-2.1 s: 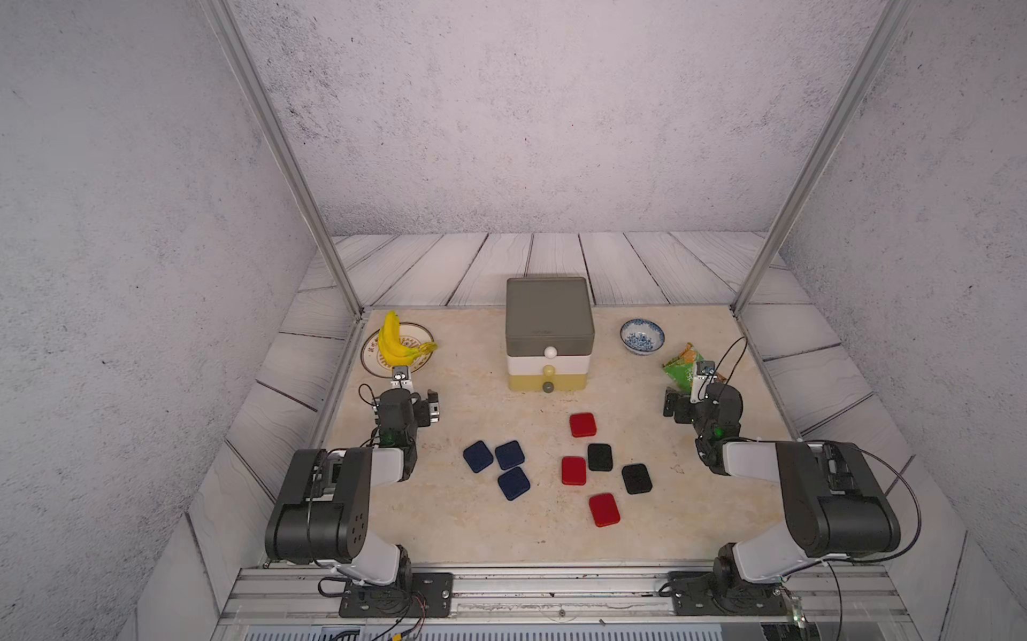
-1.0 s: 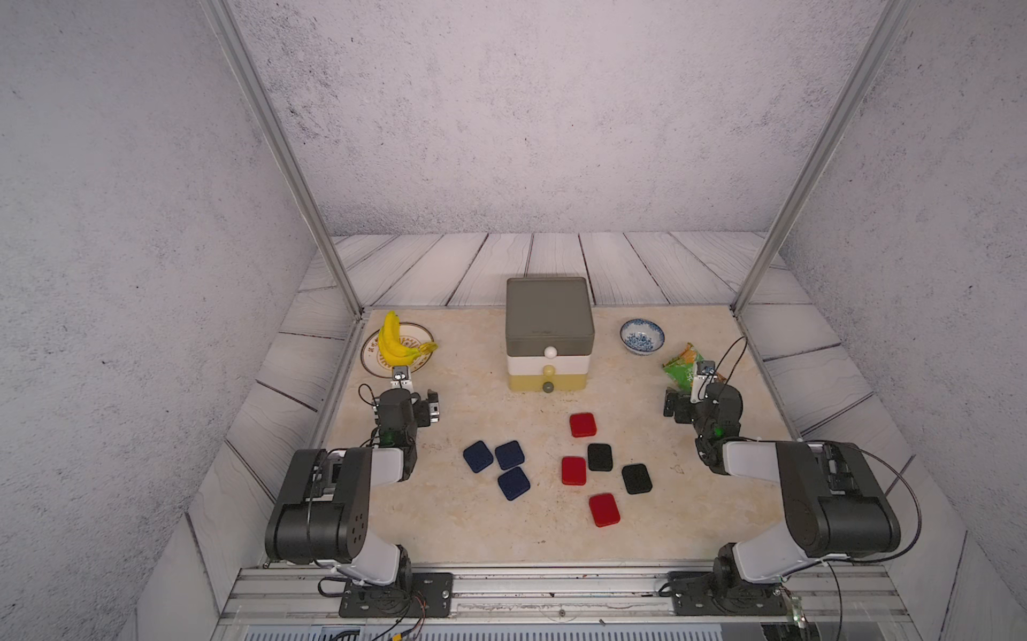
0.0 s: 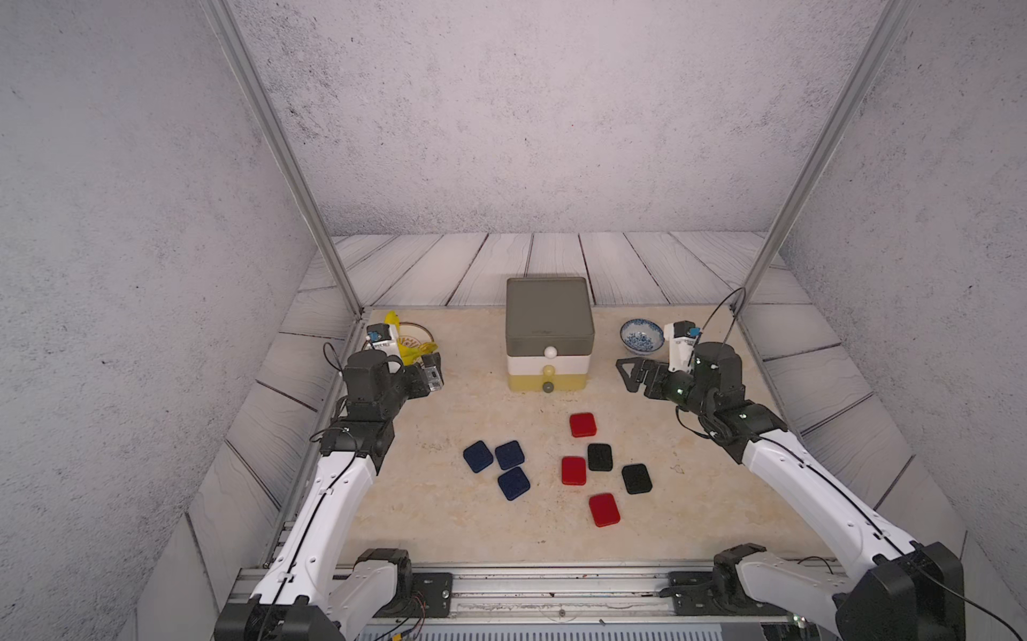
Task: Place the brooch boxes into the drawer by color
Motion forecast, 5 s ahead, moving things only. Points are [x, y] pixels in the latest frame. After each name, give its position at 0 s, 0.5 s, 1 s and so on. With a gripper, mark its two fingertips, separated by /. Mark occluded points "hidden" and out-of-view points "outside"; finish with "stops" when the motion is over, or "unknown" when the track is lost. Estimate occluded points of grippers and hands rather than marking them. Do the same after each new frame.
robot's left gripper: [398, 363]/[439, 355] [401, 373]/[442, 364] [401, 376]/[441, 367] [402, 377]/[442, 368] [403, 379]/[443, 370] [403, 380]/[443, 370] [404, 381]/[444, 372] [406, 382]/[445, 372] [406, 382]/[445, 372] [406, 385]/[445, 374] [407, 392]/[446, 380]
robot's right gripper: [622, 361]/[654, 367] [567, 367]/[587, 380] [530, 355]/[544, 365] [529, 354]/[543, 363] [548, 358]/[569, 368] [546, 358]/[563, 367] [545, 351]/[559, 360] [544, 345]/[556, 354] [544, 348]/[550, 354] [548, 355]/[555, 360] [550, 376]/[557, 381]

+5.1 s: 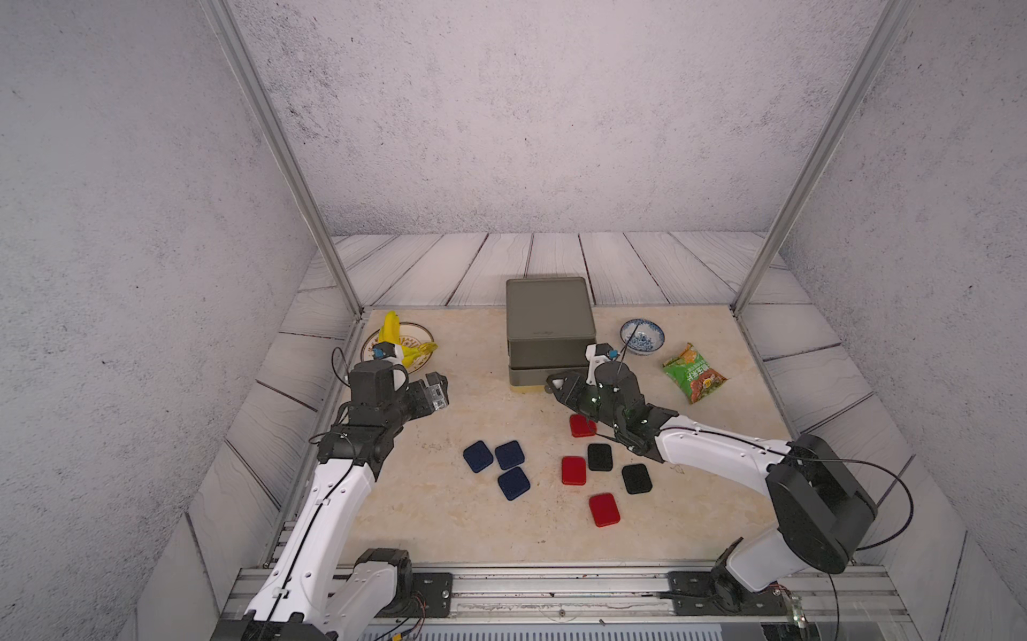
blue brooch box: [478, 457] [478, 457] [478, 457] [478, 457] [478, 457] [478, 457] [478, 457] [475, 459] [472, 456] [481, 428] [495, 390]
robot's left gripper: [407, 392]/[446, 380] [406, 394]/[445, 382] [407, 402]/[446, 389] [430, 433]/[470, 422] [444, 452]/[484, 442] [451, 453]/[491, 443] [453, 455]/[491, 445] [457, 456]/[489, 447] [460, 460]/[483, 454] [472, 405]/[495, 398] [487, 386]/[509, 377]
robot's right gripper: [548, 380]/[555, 385] [545, 384]/[553, 389] [541, 393]/[561, 403] [556, 394]/[581, 401] [592, 429]/[622, 429] [596, 435]/[627, 433] [595, 438]/[626, 435] [596, 439]/[627, 436] [596, 441]/[627, 438] [573, 443]/[598, 434] [518, 416]/[539, 404]

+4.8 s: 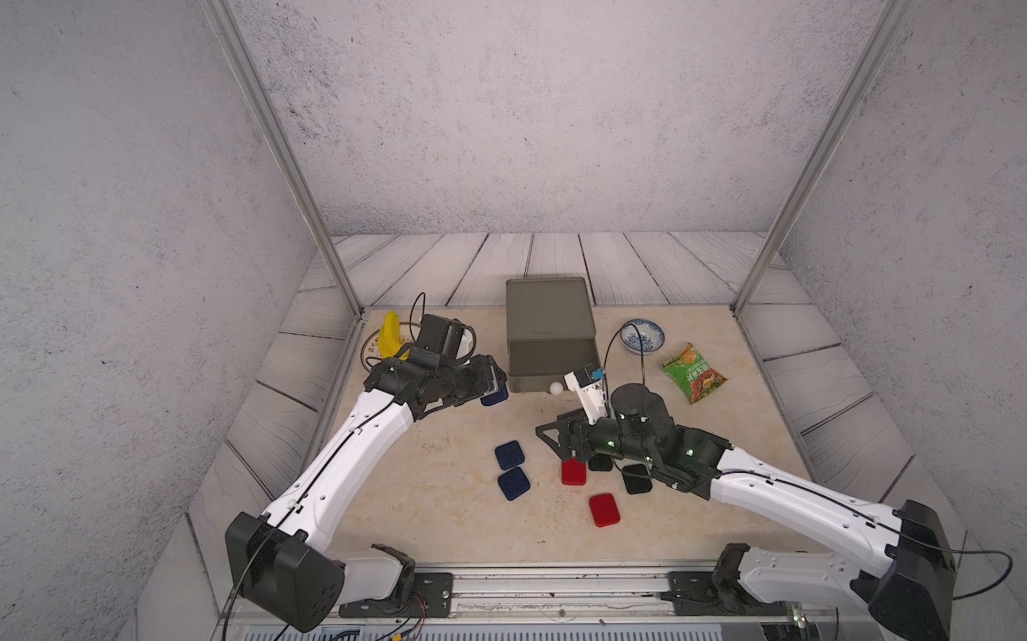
blue brooch box: [493, 391] [497, 389] [497, 389] [497, 388] [521, 371] [550, 351] [535, 353] [527, 354] [533, 357] stops
robot's left gripper: [483, 386]/[505, 378] [487, 383]/[509, 374] [487, 383]/[509, 374] [487, 381]/[508, 373] [475, 381]/[513, 368] [435, 393]/[479, 389] [422, 398]/[467, 394] [419, 400]/[463, 395] [420, 400]/[464, 395] [420, 407]/[464, 401] [439, 429]/[481, 425]
robot's right gripper: [536, 432]/[557, 420] [508, 409]/[529, 398] [498, 394]/[520, 384] [497, 388]/[508, 383] [514, 378]/[523, 376] [555, 351]/[565, 352] [532, 356]/[541, 357] [525, 358]/[534, 359] [522, 356]/[543, 357] [542, 352]/[556, 351] [560, 354]/[561, 353]

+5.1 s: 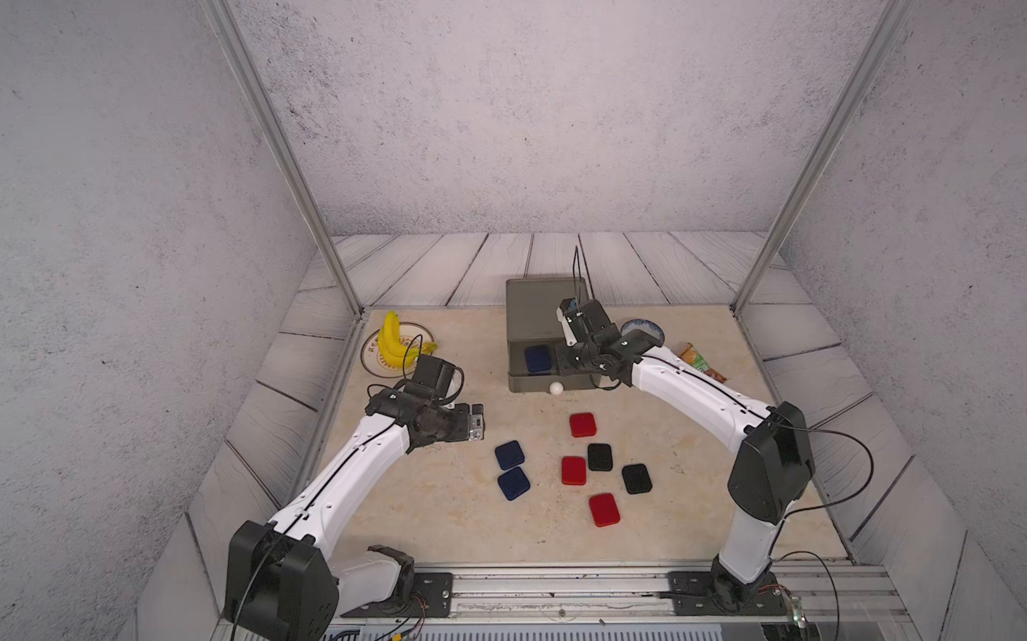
blue brooch box: [510, 455] [510, 455] [510, 455] [510, 455] [510, 455] [509, 455] [506, 455] [498, 456] [485, 458] [493, 385] [507, 341]
robot's left gripper: [443, 431]/[484, 427] [449, 435]/[489, 432] [456, 441]/[496, 437] [479, 450]/[518, 449] [486, 445]/[525, 443] [486, 449]/[524, 446] [486, 457]/[521, 453] [487, 458]/[515, 455] [474, 462]/[500, 457] [480, 393]/[502, 381] [503, 350]/[515, 332]
robot's right gripper: [560, 356]/[562, 356] [549, 356]/[550, 356] [547, 356]/[549, 355] [578, 360]/[595, 353] [585, 376]/[604, 368] [588, 378]/[607, 369] [592, 388]/[611, 379] [597, 391]/[616, 382] [592, 395]/[611, 386] [551, 412]/[565, 401] [518, 394]/[534, 383]

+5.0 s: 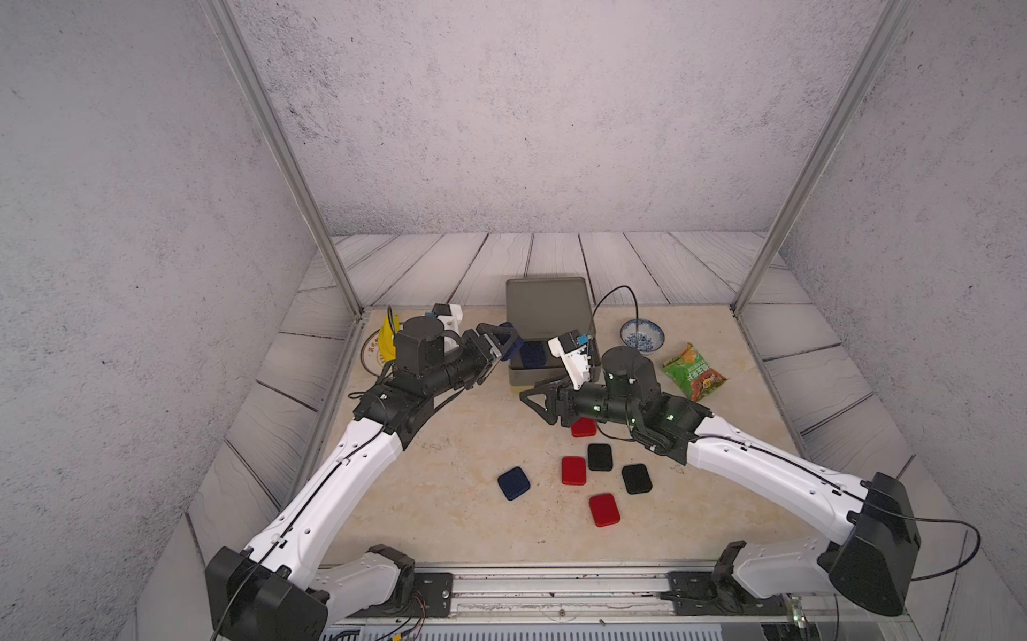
blue brooch box: [507, 341] [507, 341] [507, 340] [513, 340] [546, 341] [559, 349] [562, 352] [566, 356] [570, 359] [561, 360] [558, 365]
robot's left gripper: [502, 350]/[515, 332] [503, 350]/[515, 332] [503, 350]/[514, 332] [500, 358]/[516, 330] [444, 375]/[478, 354] [432, 388]/[471, 371] [429, 390]/[469, 375] stops
robot's right gripper: [520, 397]/[535, 386] [510, 359]/[526, 349] [505, 352]/[515, 346] [510, 350]/[519, 346] [575, 346]/[583, 346] [560, 357]/[569, 358] [559, 359]/[568, 360] [564, 362]/[573, 363] [568, 365]/[576, 365] [557, 363]/[566, 364] [557, 358]/[581, 359]

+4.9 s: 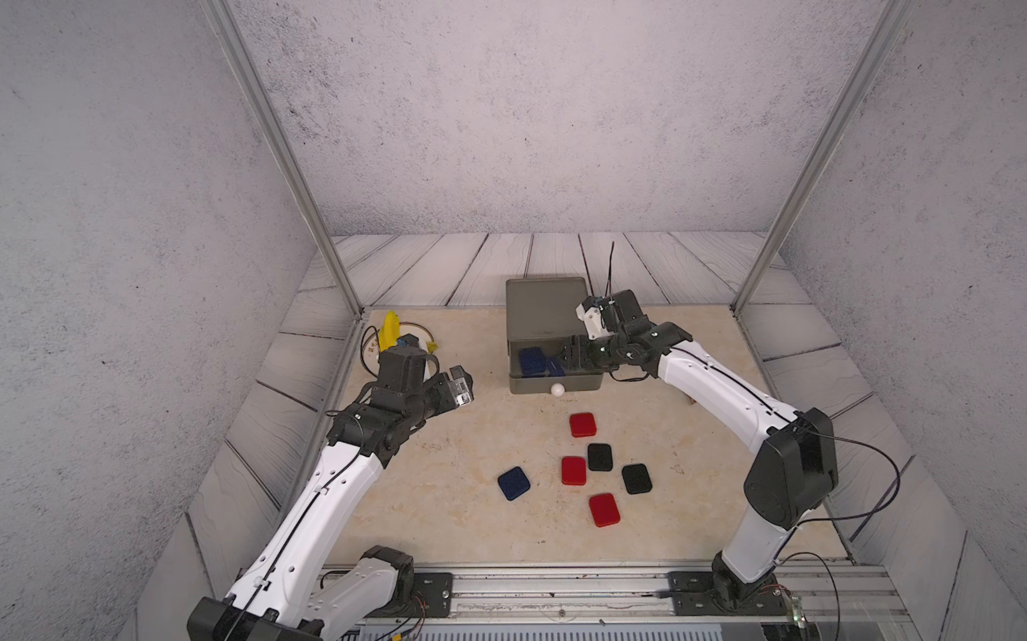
robot's left gripper: [430, 394]/[470, 379] [431, 395]/[471, 379] [432, 395]/[472, 380] [432, 396]/[471, 382] [429, 397]/[469, 383] [428, 397]/[468, 383] [426, 430]/[470, 421] [459, 469]/[501, 474] [478, 472]/[519, 482] [494, 471]/[533, 481] [495, 477]/[530, 487]
robot's right gripper: [555, 358]/[578, 360] [572, 357]/[593, 355] [566, 361]/[567, 361] [538, 365]/[539, 364] [550, 368]/[551, 367] [569, 361]/[570, 361] [566, 352]/[596, 340] [592, 366]/[629, 352] [602, 370]/[640, 357] stops

